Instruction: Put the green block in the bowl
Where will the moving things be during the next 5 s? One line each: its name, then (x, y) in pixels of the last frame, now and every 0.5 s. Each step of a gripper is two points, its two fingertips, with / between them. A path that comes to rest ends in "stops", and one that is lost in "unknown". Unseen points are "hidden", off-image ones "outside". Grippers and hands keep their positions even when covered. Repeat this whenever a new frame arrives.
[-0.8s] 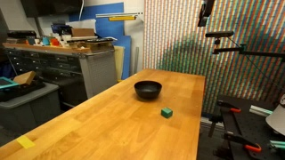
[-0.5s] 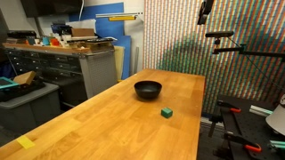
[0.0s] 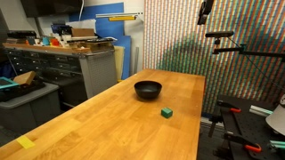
gripper: (199, 25)/(202, 25) (198, 30)/(198, 31) (197, 41)/(193, 44) (193, 53)/(184, 57) (185, 66)/(173, 71) (180, 80)/(169, 87) (182, 91)/(171, 100) (182, 99)/(171, 109) (177, 102)/(166, 112) (174, 109)/(163, 117) (167, 111)/(161, 115)

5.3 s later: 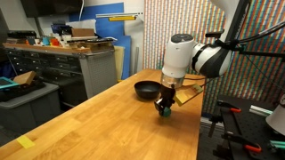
green block: (165, 112) (164, 110) (159, 102) (153, 86) (150, 75) (150, 78) (148, 85) (147, 88) (146, 91) stops
gripper: (166, 111)/(161, 115) (165, 109)/(160, 113) (160, 103)/(155, 106) (153, 87)/(149, 89) (150, 75)/(146, 77) (151, 79)/(147, 82) (149, 84)/(145, 87) (149, 86)/(142, 89) (147, 81)/(138, 85) (147, 74)/(138, 78) (146, 64)/(139, 67)

